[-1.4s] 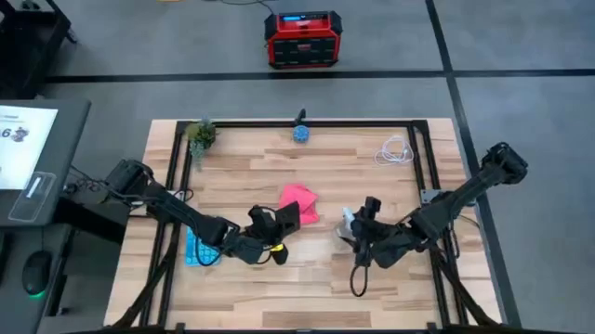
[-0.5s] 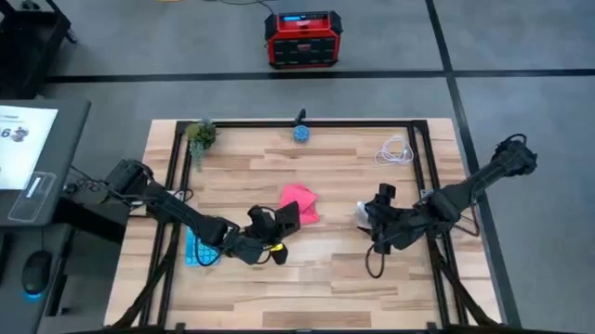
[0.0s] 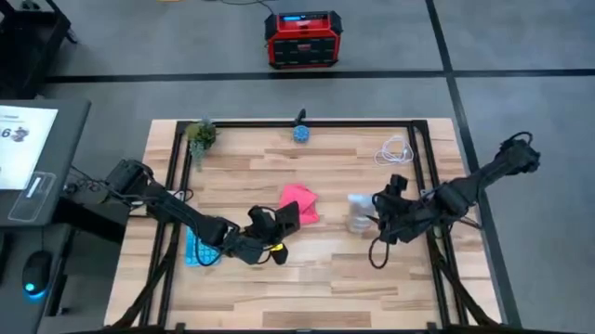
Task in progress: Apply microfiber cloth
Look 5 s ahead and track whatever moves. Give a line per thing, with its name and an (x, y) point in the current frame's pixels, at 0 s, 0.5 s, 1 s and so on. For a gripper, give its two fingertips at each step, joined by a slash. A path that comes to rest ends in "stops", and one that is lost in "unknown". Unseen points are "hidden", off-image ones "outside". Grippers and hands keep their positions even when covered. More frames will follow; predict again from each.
pink microfiber cloth: (297, 205) (299, 216) (301, 227) (303, 238) (301, 247) (299, 251) (296, 251) stops
black smartphone: (285, 221) (287, 226) (289, 231) (291, 236) (291, 247) (290, 251) (287, 249) (280, 242) stops
left gripper: (282, 224)/(285, 230) (284, 228)/(287, 234) (285, 232)/(289, 238) (287, 237)/(291, 242) (286, 247)/(290, 253) (284, 251)/(288, 257) (281, 249)/(285, 255) (275, 243)/(279, 248) stops
right gripper: (376, 198)/(365, 216) (370, 218)/(365, 239) (364, 238)/(365, 261) (359, 258)/(364, 284) (330, 274)/(335, 298) (314, 274)/(317, 295) (307, 266)/(308, 283) (297, 253)/(298, 270) (302, 256)/(303, 273) stops

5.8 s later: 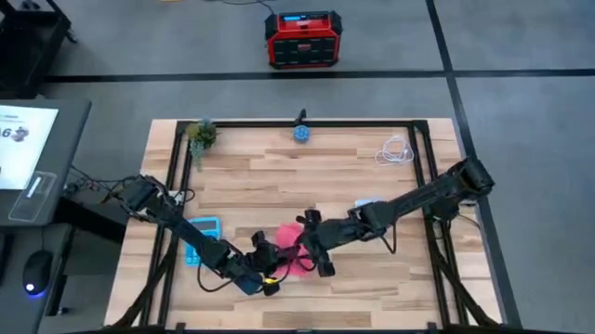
black smartphone: (286, 255) (288, 257) (290, 258) (290, 260) (287, 262) (286, 263) (289, 261) (290, 258) (291, 254) (295, 246) (295, 246)
left gripper: (284, 253)/(286, 259) (283, 255)/(286, 260) (283, 256)/(285, 262) (281, 258)/(283, 263) stops
right gripper: (294, 244)/(298, 259) (295, 248)/(298, 261) (296, 253)/(298, 263) (296, 256)/(297, 264) (295, 260)/(295, 266) (295, 262)/(295, 267) (300, 260)/(299, 265) (303, 257)/(302, 262) (304, 254)/(303, 259) (308, 247)/(305, 253) (307, 247)/(304, 253)

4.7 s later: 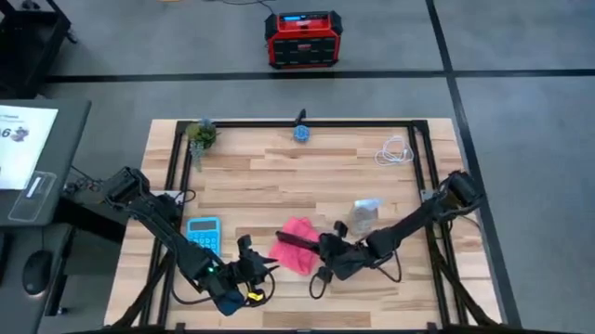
pink microfiber cloth: (296, 246) (293, 250) (290, 254) (287, 258) (287, 259) (287, 259) (287, 259) (284, 259) (284, 260) (285, 259) (286, 254)
black smartphone: (297, 242) (294, 249) (290, 256) (286, 262) (286, 263) (286, 262) (284, 261) (286, 257) (258, 235) stops
left gripper: (278, 260)/(280, 266) (280, 259)/(280, 266) (281, 259)/(281, 266) (283, 259)/(282, 265) (281, 259)/(281, 267) (284, 259)/(284, 266) (286, 259)/(287, 264) (277, 257)/(279, 262) (250, 241)/(254, 246) stops
right gripper: (310, 244)/(307, 250) (305, 249)/(303, 255) (300, 255)/(299, 260) (296, 259)/(296, 264) (296, 260)/(296, 264) (295, 259)/(295, 265) (293, 256)/(293, 265) (296, 250)/(297, 264) (290, 254)/(292, 271) (277, 253)/(279, 268) (282, 250)/(283, 259)

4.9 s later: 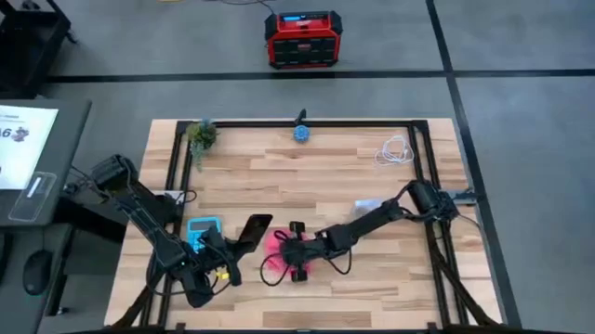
pink microfiber cloth: (285, 254) (288, 253) (284, 247) (278, 239) (280, 242) (283, 245) (281, 252) (268, 259) (270, 261) (282, 247) (271, 262)
black smartphone: (255, 233) (261, 234) (267, 235) (273, 238) (273, 237) (273, 236) (273, 238) (276, 246) (278, 252) (277, 242) (278, 251)
left gripper: (249, 241)/(253, 246) (256, 244)/(260, 248) (261, 246)/(265, 250) (266, 248)/(269, 252) (266, 246)/(268, 251) (265, 244)/(268, 249) (266, 245)/(268, 250) (267, 253)/(269, 258) (269, 258)/(271, 263) (269, 250)/(271, 256) (270, 258)/(271, 263)
right gripper: (281, 250)/(282, 259) (289, 253)/(289, 260) (286, 248)/(285, 254) (279, 241)/(277, 246) (283, 245)/(281, 250) (286, 249)/(284, 254) (285, 255)/(283, 260) (274, 258)/(273, 263) (276, 260)/(274, 264) (286, 249)/(284, 253) (277, 260)/(275, 264)

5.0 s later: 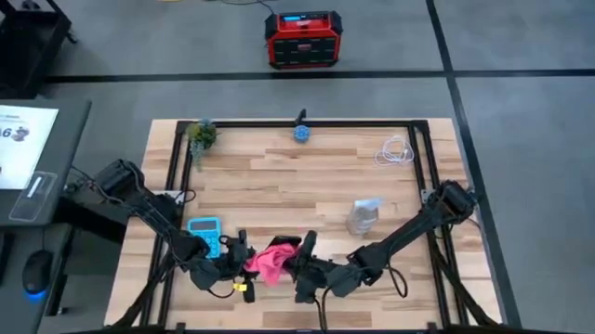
pink microfiber cloth: (271, 262) (271, 263) (276, 258) (280, 254) (272, 263) (275, 270) (275, 271) (282, 252) (279, 253) (273, 260) (277, 256)
black smartphone: (278, 251) (278, 254) (279, 249) (279, 245) (275, 248) (271, 249) (268, 252) (266, 248) stops

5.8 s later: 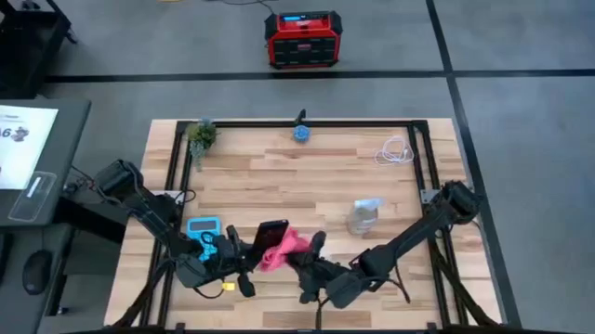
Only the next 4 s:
pink microfiber cloth: (283, 250) (277, 255) (288, 244) (279, 262) stops
black smartphone: (269, 238) (272, 234) (271, 245) (273, 255) (274, 251) (274, 247) (274, 245) (276, 247) (277, 253)
left gripper: (262, 248)/(265, 253) (265, 243)/(268, 249) (266, 254)/(269, 260) (267, 261)/(269, 266) (267, 258)/(269, 264) (267, 256)/(269, 261) (267, 254)/(270, 259) (268, 255)/(270, 261) (268, 259)/(270, 264)
right gripper: (284, 253)/(283, 258) (278, 257)/(277, 262) (291, 248)/(288, 252) (285, 263)/(284, 268) (285, 265)/(284, 269) (285, 266)/(284, 270) (282, 267)/(281, 271) (283, 264)/(281, 268) (284, 262)/(283, 266)

